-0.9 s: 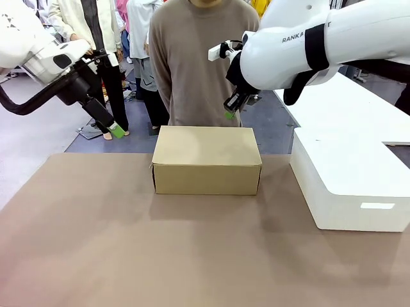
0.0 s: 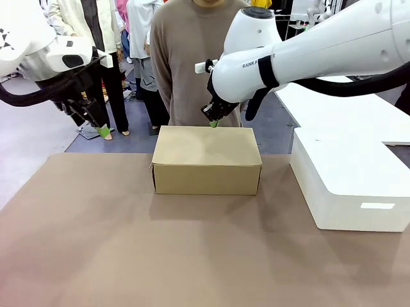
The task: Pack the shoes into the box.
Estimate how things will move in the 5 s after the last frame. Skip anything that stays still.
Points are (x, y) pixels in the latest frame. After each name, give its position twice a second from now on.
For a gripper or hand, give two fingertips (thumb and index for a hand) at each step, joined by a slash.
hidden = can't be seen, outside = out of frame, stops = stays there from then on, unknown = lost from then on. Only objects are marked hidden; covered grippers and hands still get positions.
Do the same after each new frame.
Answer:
brown cardboard shoe box: (207, 161) (207, 161) (207, 162) (207, 162) (207, 162) (207, 162) (207, 162) (207, 162) (237, 111) (290, 58) (336, 65)
hand on the left: outside outside outside outside outside outside (147, 125)/(152, 128) (154, 132)/(153, 144) (176, 93)/(180, 113) (231, 53)/(243, 73) (308, 71)/(318, 83)
hand on the right: outside outside outside outside outside outside (275, 129)/(270, 136) (262, 135)/(265, 150) outside outside (316, 33)/(327, 35)
robot's left gripper: (105, 133)/(83, 122) (111, 133)/(88, 124) (119, 133)/(98, 124) stops
robot's right gripper: (212, 125)/(211, 125) (209, 132)/(209, 132) (210, 138)/(209, 138) (209, 127)/(209, 127) (213, 117)/(213, 117) (238, 122)/(234, 124) (285, 127)/(270, 136) (303, 136)/(282, 151) (307, 142)/(286, 157) stops

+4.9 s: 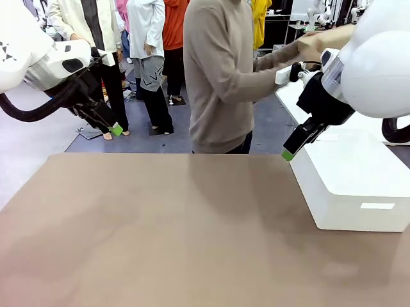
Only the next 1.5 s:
brown cardboard shoe box: (337, 55) (333, 106) stops
hand on the left: (306, 61)/(316, 74) (316, 110)/(326, 120) (256, 133)/(258, 142) (196, 155)/(190, 164)

